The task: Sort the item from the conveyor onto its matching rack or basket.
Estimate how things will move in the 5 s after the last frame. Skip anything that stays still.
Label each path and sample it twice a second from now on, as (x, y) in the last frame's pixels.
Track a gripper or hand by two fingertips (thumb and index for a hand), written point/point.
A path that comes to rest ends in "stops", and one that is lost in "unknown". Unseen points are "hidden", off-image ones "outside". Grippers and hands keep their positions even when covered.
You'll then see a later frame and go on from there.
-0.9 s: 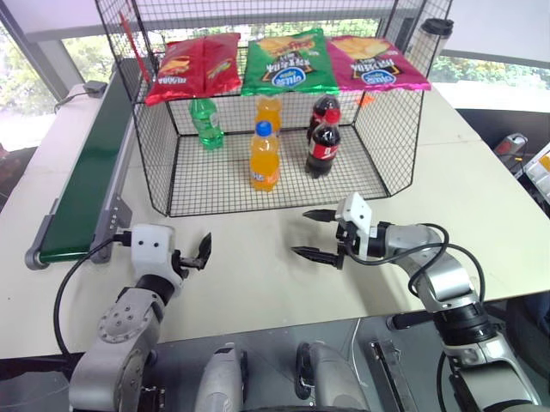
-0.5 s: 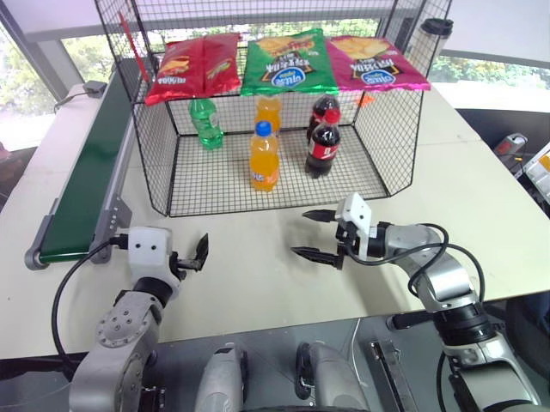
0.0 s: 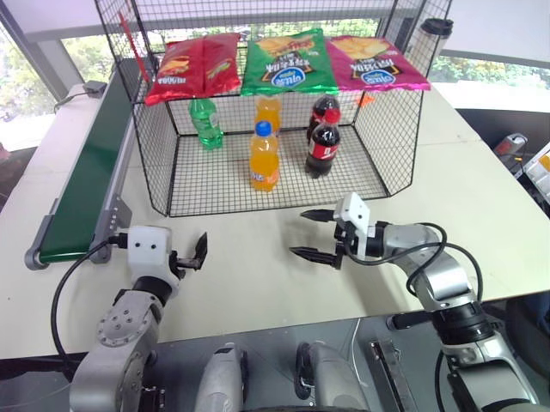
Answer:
green soda bottle with yellow cap: hidden hidden (103, 64) (104, 70) (98, 88) (86, 115) (75, 142) (58, 174) (46, 199) (42, 216) (94, 193)
left gripper: (154, 234)/(206, 231) (154, 235)/(206, 232) (143, 232)/(198, 228) (82, 225)/(141, 219) (27, 233)/(89, 224) (29, 235)/(92, 226) (27, 230)/(91, 222) (25, 224)/(90, 216) (29, 222)/(86, 213) (35, 219)/(82, 209) (90, 200)/(136, 195)
right gripper: (299, 215)/(289, 249) (298, 215)/(287, 249) (297, 215)/(286, 250) (292, 215)/(283, 251) (275, 213)/(271, 256) (274, 214)/(269, 258) (273, 215)/(268, 258) (272, 215)/(267, 258) (273, 215)/(268, 258) (274, 216)/(269, 259) (276, 212)/(270, 253)
human hand: outside outside (93, 55)/(117, 57) (61, 54)/(85, 62) outside outside outside outside outside outside outside

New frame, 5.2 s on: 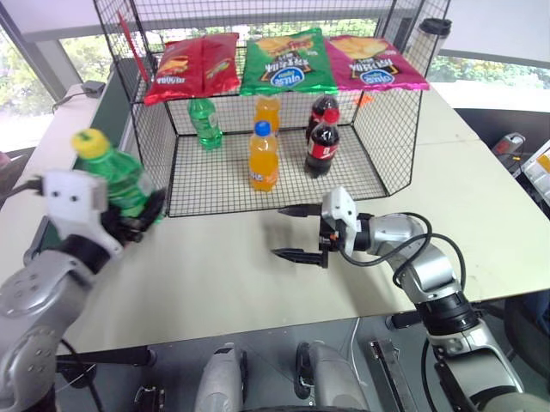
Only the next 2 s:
green soda bottle with yellow cap: (120, 179) (196, 169) (205, 163) stops
left gripper: (117, 191)/(164, 188) (188, 183)/(222, 182) (195, 173)/(225, 173) (182, 163)/(227, 161) (171, 175)/(217, 173)
right gripper: (277, 210)/(271, 251) (285, 190)/(272, 225) stops

